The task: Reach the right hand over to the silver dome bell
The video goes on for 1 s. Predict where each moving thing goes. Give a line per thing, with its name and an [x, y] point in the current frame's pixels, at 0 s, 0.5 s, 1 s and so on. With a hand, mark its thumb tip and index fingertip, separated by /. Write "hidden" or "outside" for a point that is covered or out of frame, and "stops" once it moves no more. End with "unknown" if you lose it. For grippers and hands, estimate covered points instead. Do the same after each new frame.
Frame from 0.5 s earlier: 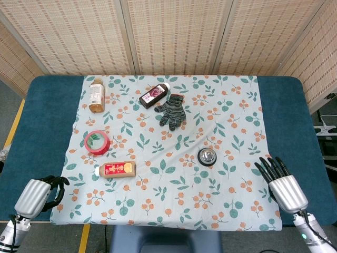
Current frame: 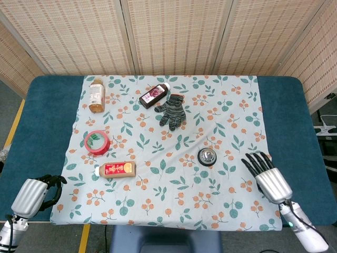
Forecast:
right robot hand: [256, 179]/[243, 160] [219, 164]/[206, 150] [209, 159]/[197, 145]

